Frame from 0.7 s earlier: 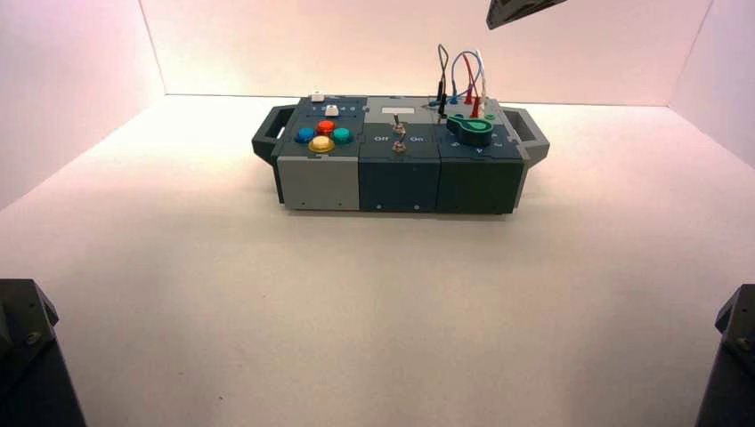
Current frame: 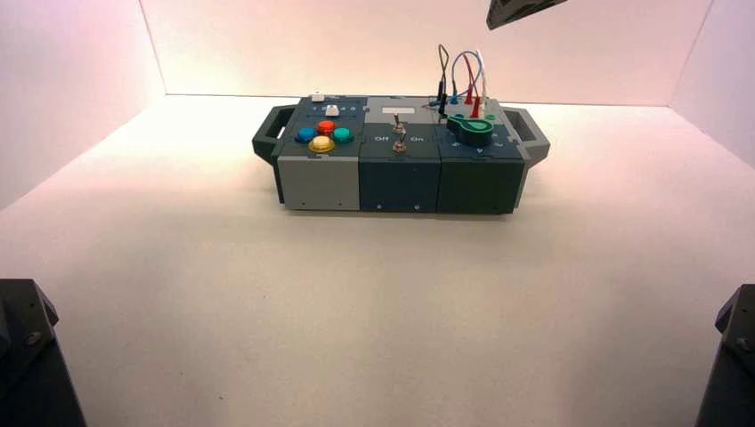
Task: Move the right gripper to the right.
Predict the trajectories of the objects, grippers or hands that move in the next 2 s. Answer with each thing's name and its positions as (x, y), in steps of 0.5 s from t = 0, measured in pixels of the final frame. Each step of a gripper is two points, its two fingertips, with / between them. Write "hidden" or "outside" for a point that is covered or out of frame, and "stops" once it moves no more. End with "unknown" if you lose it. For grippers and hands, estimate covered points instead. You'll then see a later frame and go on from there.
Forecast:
robot's right gripper: (504, 16)/(505, 16) (521, 33)/(522, 33) (581, 25)/(581, 25) outside outside

